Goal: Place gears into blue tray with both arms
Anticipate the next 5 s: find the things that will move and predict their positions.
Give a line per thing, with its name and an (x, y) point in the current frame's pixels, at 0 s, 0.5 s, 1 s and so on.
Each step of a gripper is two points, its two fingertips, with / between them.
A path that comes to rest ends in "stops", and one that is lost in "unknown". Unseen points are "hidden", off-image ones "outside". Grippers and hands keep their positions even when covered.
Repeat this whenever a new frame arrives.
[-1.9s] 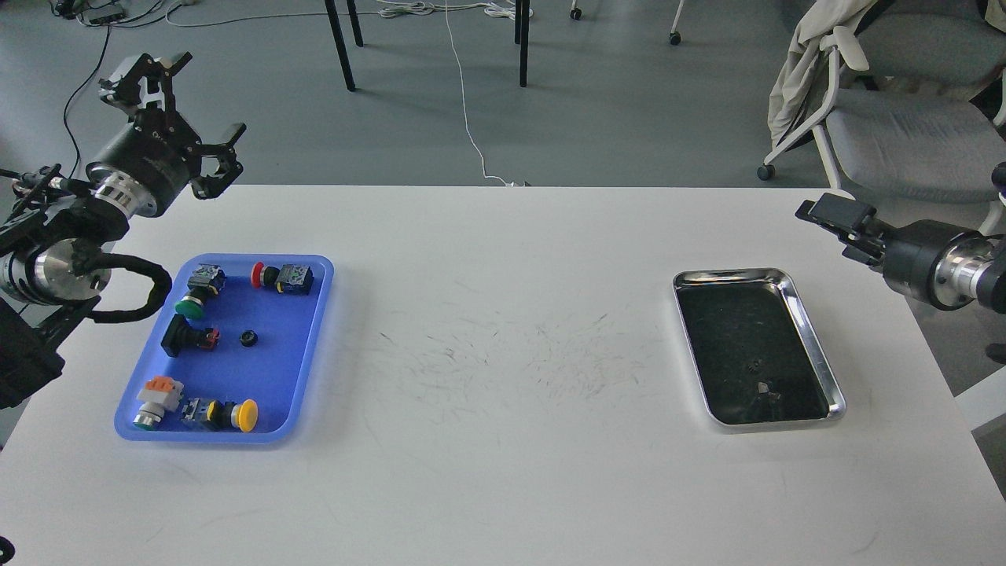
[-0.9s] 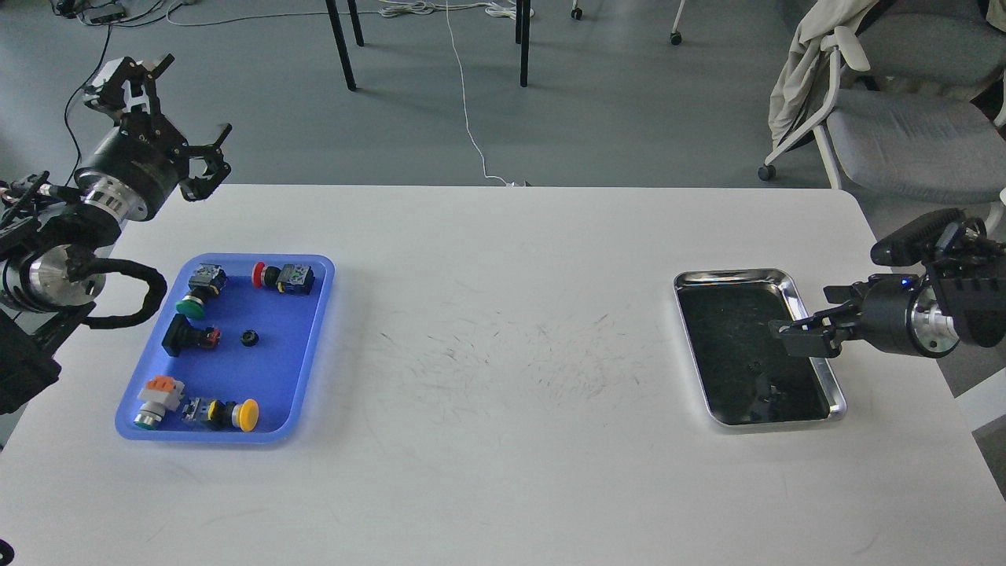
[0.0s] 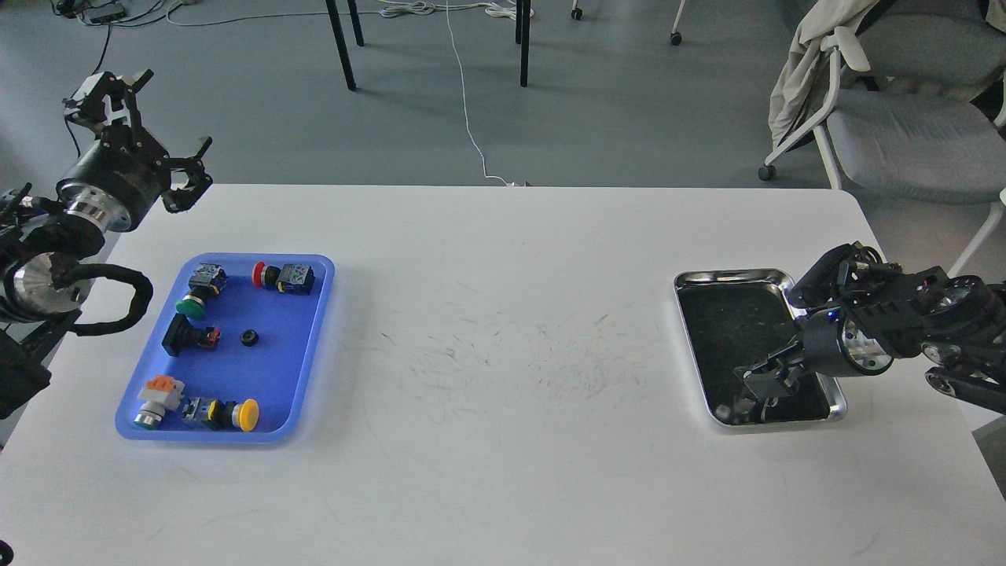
robot's left gripper: (143, 79)/(201, 138) (136, 81)/(194, 140) (136, 83)/(194, 141) (134, 83)/(191, 143) (132, 84)/(189, 144) (130, 85)/(187, 144) (127, 84)/(184, 143) (69, 65)/(133, 128) (27, 45)/(96, 113) outside/(70, 103) outside/(26, 93)
robot's right gripper: (741, 374)/(776, 336) (731, 386)/(762, 349) (743, 386)/(769, 355) (738, 389)/(755, 366) (741, 386)/(753, 371) (742, 377)/(749, 369) (738, 355)/(739, 354) (654, 294)/(654, 293) (563, 266)/(563, 266) (468, 290)/(468, 289) (478, 313)/(478, 312)

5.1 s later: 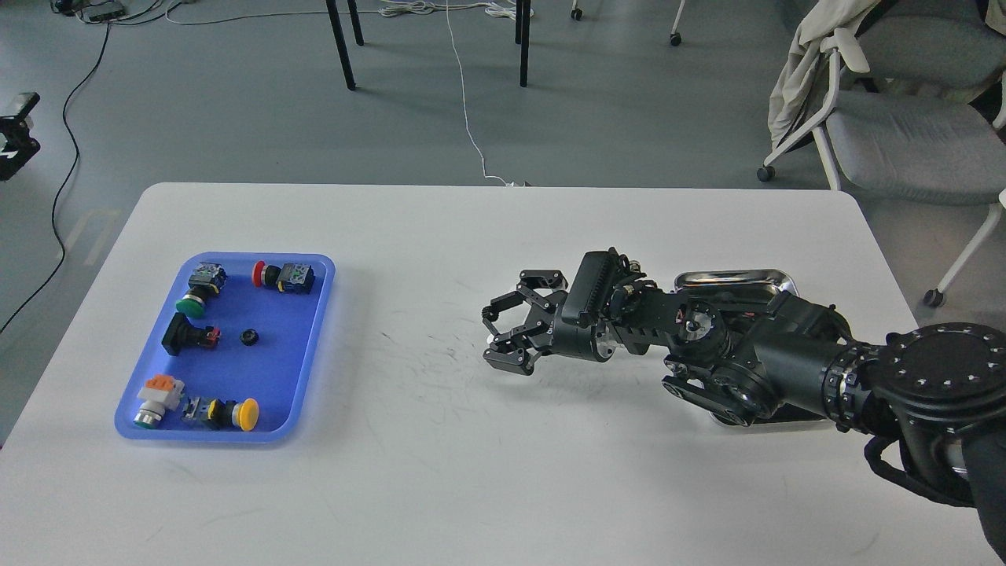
robot's left gripper: outside/(23, 94) (7, 51)/(81, 122) (16, 60)/(89, 129) (10, 57)/(84, 127) (34, 72)/(105, 140) (73, 77)/(142, 142) (110, 89)/(173, 154) (186, 119)/(235, 184) (205, 125)/(252, 188) (163, 98)/(222, 164) (147, 96)/(205, 162)
robot's right gripper: (482, 319)/(483, 319) (491, 350)/(491, 349) (492, 367)/(495, 356) (476, 350)/(493, 312) (459, 232)/(497, 203) (531, 69)/(576, 83) (702, 27)/(728, 71) (793, 97)/(810, 148) (804, 101)/(812, 157) (810, 86)/(803, 146) (776, 131)/(750, 186)

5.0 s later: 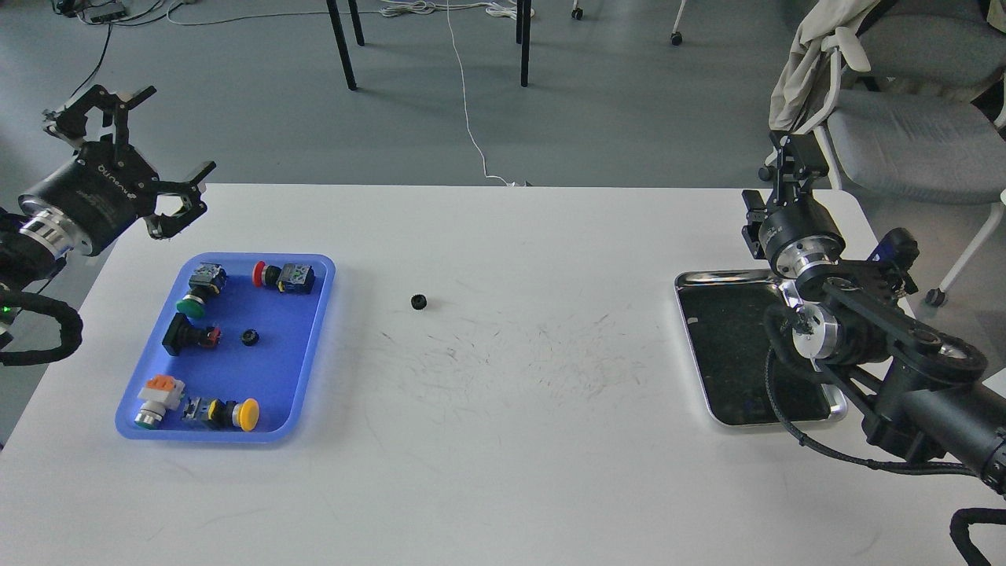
robot's left gripper: (148, 96)/(206, 162) (150, 103)/(206, 169) (219, 114)/(256, 187) (292, 116)/(293, 175) (341, 144)/(303, 168) (393, 187)/(345, 173) (426, 249)/(385, 211) (445, 292)/(410, 254) (439, 314)/(407, 276) (435, 318)/(406, 286) (437, 316)/(414, 291)
robot's right gripper: (778, 131)/(751, 185) (756, 107)/(726, 166) (777, 88)/(738, 148) (777, 99)/(739, 157) (780, 95)/(741, 154) (780, 96)/(741, 155) (788, 94)/(750, 154) (798, 94)/(759, 153) stops

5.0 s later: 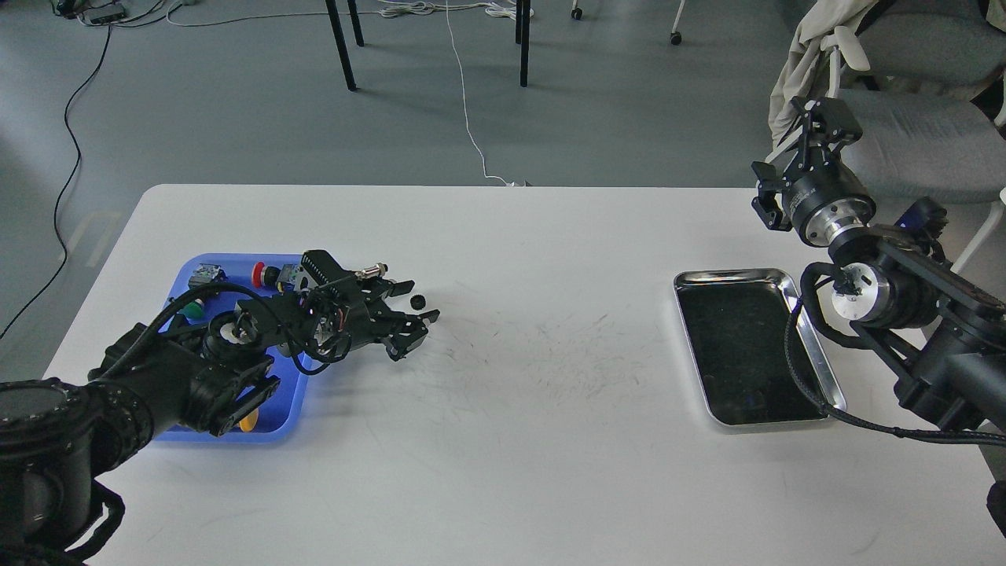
small black gear: (418, 302) (418, 302) (418, 302) (421, 302) (415, 295) (383, 259) (262, 255) (239, 299) (238, 335) (239, 357) (243, 365)
robot's left gripper: (436, 315)/(413, 291) (428, 311)/(412, 292) (425, 316)/(415, 304) (426, 314)/(421, 308) (420, 297)/(417, 294) (387, 254)/(383, 251) (265, 259)/(261, 256) (221, 322)/(217, 320) (224, 355)/(220, 354) (240, 357)/(235, 355) (249, 359)/(238, 356)
robot's right gripper: (796, 99)/(758, 158) (796, 100)/(758, 160) (795, 106)/(758, 165) (795, 107)/(758, 166) (795, 112)/(758, 170) (792, 114)/(756, 172) (782, 120)/(749, 178) stops

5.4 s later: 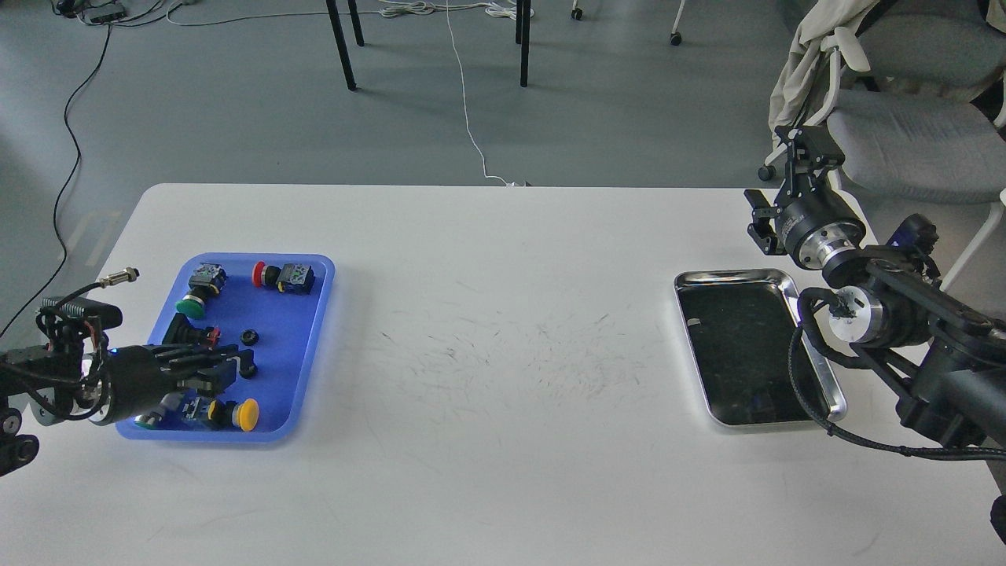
robot's left gripper: (252, 357)/(233, 352) (241, 318)/(207, 315) (160, 205)/(119, 225) (75, 139)/(68, 191) (45, 81)/(89, 147) (99, 80)/(157, 142) (140, 101)/(194, 160) (156, 103)/(208, 161) (242, 90)/(284, 151) (256, 90)/(296, 151) (253, 91)/(293, 151)
robot's right gripper: (780, 128)/(750, 186) (779, 127)/(749, 185) (784, 124)/(753, 182) (791, 112)/(759, 172) (805, 90)/(767, 152) (794, 90)/(742, 147) (773, 96)/(716, 147) (762, 97)/(707, 148) (743, 112)/(690, 162) (796, 119)/(742, 170) (820, 116)/(764, 167)

